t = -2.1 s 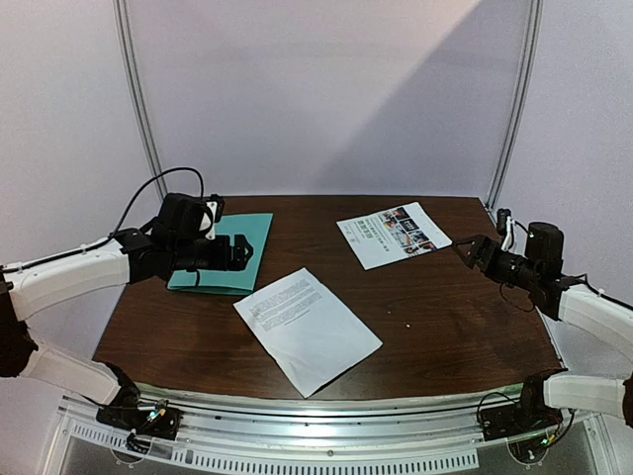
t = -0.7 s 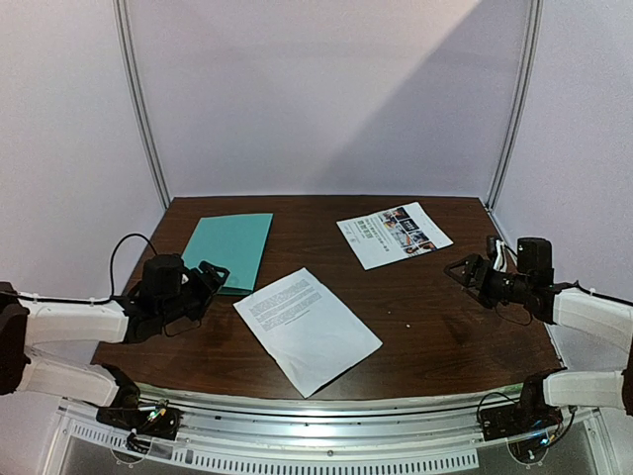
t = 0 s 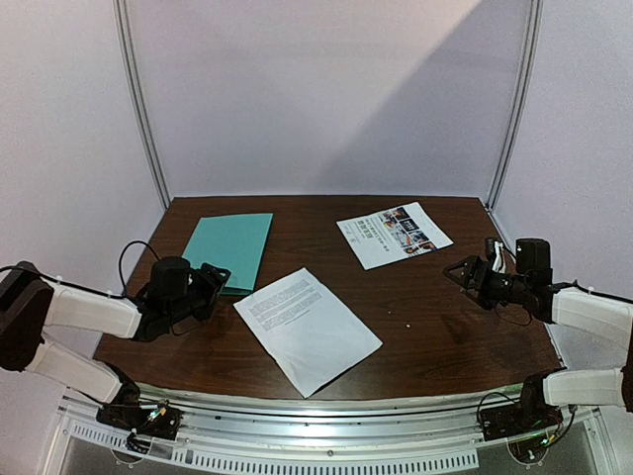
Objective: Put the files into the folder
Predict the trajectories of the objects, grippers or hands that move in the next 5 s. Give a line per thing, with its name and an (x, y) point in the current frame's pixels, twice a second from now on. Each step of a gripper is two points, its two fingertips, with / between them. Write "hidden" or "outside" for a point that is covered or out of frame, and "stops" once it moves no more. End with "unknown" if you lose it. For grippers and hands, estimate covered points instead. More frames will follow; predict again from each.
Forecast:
teal folder: (224, 252) (224, 252) (224, 252) (223, 252) (221, 245) (217, 237) (224, 237) (248, 246) (259, 249) (264, 252) (267, 254)
white text sheet: (307, 330) (307, 330) (307, 330) (307, 330) (307, 330) (307, 330) (307, 330) (311, 333) (313, 334) (316, 338) (316, 338)
robot's left gripper: (217, 294)/(228, 272) (216, 291)/(224, 269) (213, 290)/(220, 269) (215, 284)/(220, 266) (219, 266)/(219, 266) (213, 248)/(213, 248) (236, 239)/(236, 239) (284, 265)/(284, 265) (294, 274)/(308, 285) (308, 274)/(334, 293) (311, 288)/(338, 310)
robot's right gripper: (445, 270)/(462, 288) (445, 271)/(462, 288) (445, 273)/(462, 291) (445, 276)/(463, 293) (445, 278)/(463, 295) (445, 277)/(463, 294) (445, 278)/(463, 295) (445, 284)/(465, 301) (446, 286)/(466, 303) (445, 286)/(465, 303) (439, 287)/(457, 304)

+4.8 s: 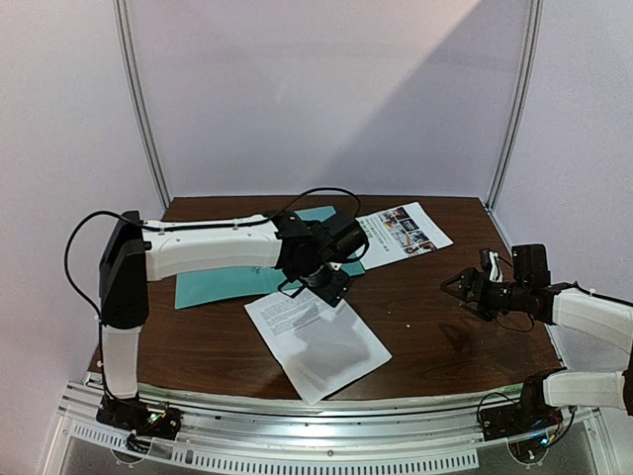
white text sheet: (316, 338) (316, 338) (316, 338) (316, 338) (316, 338) (319, 337) (323, 334) (315, 336) (288, 332) (251, 293) (225, 271)
robot's left gripper: (312, 274)/(339, 293) (279, 315)/(307, 334) (254, 340)/(287, 347) (255, 352)/(281, 343) (265, 353)/(281, 340) (275, 349)/(285, 338) (285, 338)/(285, 338) (280, 333)/(280, 333) (252, 324)/(252, 324) (226, 282)/(226, 282) (195, 253)/(195, 253)
robot's right gripper: (442, 286)/(461, 303) (434, 292)/(453, 308) (422, 303)/(443, 318) (419, 307)/(440, 321) (418, 309)/(439, 323) (415, 312)/(437, 325) (416, 313)/(436, 325) (418, 313)/(439, 325) (418, 308)/(439, 320) (407, 293)/(426, 310) (381, 269)/(398, 288)

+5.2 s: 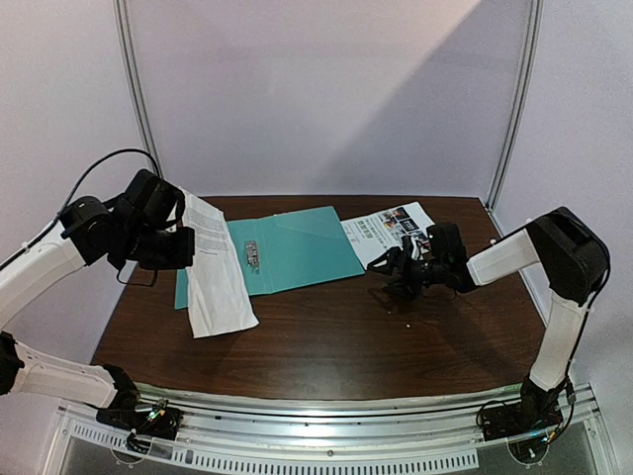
teal folder: (267, 254) (267, 254) (265, 254) (265, 254) (272, 264) (289, 292) (299, 300) stops
white text sheet: (215, 266) (210, 268) (209, 270) (207, 273) (213, 272) (230, 266) (243, 303) (241, 305) (244, 305) stops
robot's left gripper: (191, 254)/(191, 254) (185, 256)/(185, 256) (182, 259)/(182, 259) (181, 261)/(181, 261) (178, 260)/(178, 260) (203, 253)/(203, 253) (206, 290)/(206, 290) (200, 294)/(200, 294) (204, 293)/(204, 293) stops
robot's right gripper: (369, 267)/(383, 285) (356, 257)/(367, 275) (349, 255)/(358, 271) (348, 261)/(352, 270) (350, 271)/(351, 271) (383, 305)/(383, 305) (399, 317)/(400, 317) stops

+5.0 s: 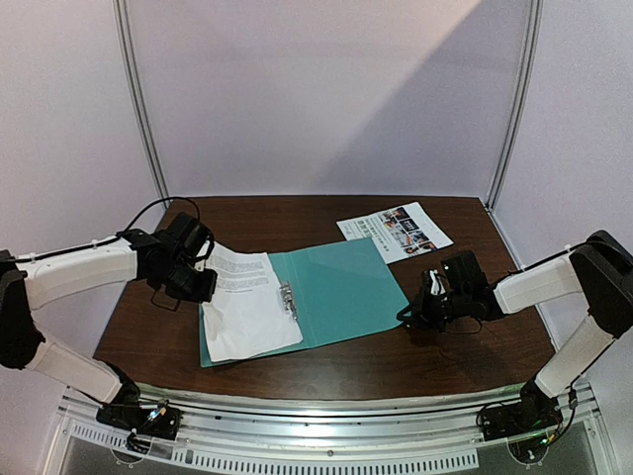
robot's left gripper: (207, 294)/(207, 294) (209, 293)/(209, 293) (208, 291)/(208, 291) (208, 295)/(208, 295) (206, 296)/(206, 296) (203, 296)/(208, 298) (193, 289)/(209, 295) (197, 275)/(218, 282) (241, 282)/(253, 286) (269, 288)/(276, 291) (279, 293)/(284, 294)
robot's right gripper: (399, 317)/(400, 317) (399, 317)/(400, 317) (399, 317)/(400, 317) (399, 317)/(399, 318) (399, 317)/(399, 318) (398, 318)/(399, 318) (398, 317)/(398, 317) (390, 303)/(407, 315) (402, 299)/(428, 306) (358, 297)/(374, 299) (332, 298)/(335, 299)

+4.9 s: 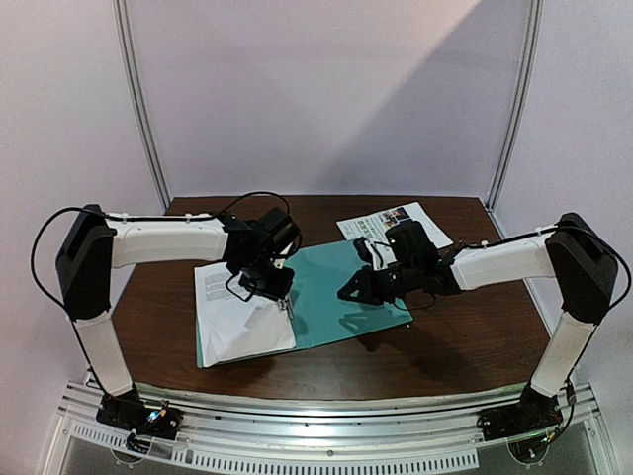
white text sheet: (242, 310) (242, 310) (242, 310) (242, 310) (242, 310) (242, 310) (242, 310) (242, 307) (241, 299) (241, 294) (240, 294)
robot's left gripper: (277, 294)/(281, 295) (280, 294)/(284, 296) (281, 301)/(285, 302) (284, 295)/(287, 296) (281, 290)/(287, 292) (274, 286)/(287, 290) (274, 293)/(286, 296) (276, 296)/(284, 297) (277, 292)/(283, 292) (277, 285)/(283, 285) (271, 278)/(282, 279)
robot's right gripper: (339, 296)/(344, 297) (321, 307)/(322, 307) (327, 320)/(327, 320) stops

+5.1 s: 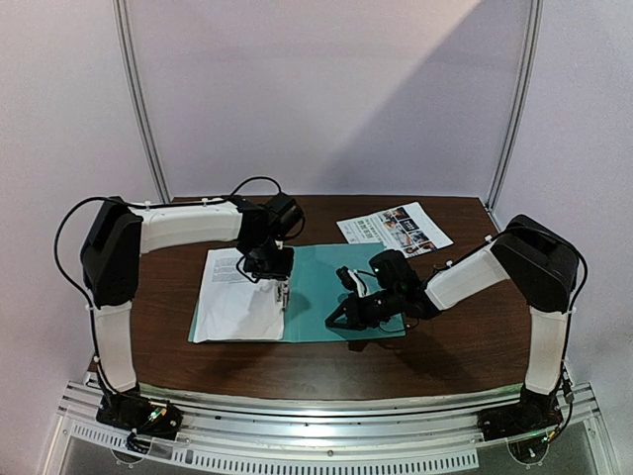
robot's left gripper: (270, 276)/(282, 277) (268, 280)/(286, 291) (275, 303)/(290, 323) (272, 291)/(286, 310) (276, 288)/(288, 307) (275, 290)/(288, 313) (275, 292)/(287, 315) (279, 276)/(291, 297) (275, 286)/(287, 310) (274, 282)/(286, 307) (271, 276)/(283, 299)

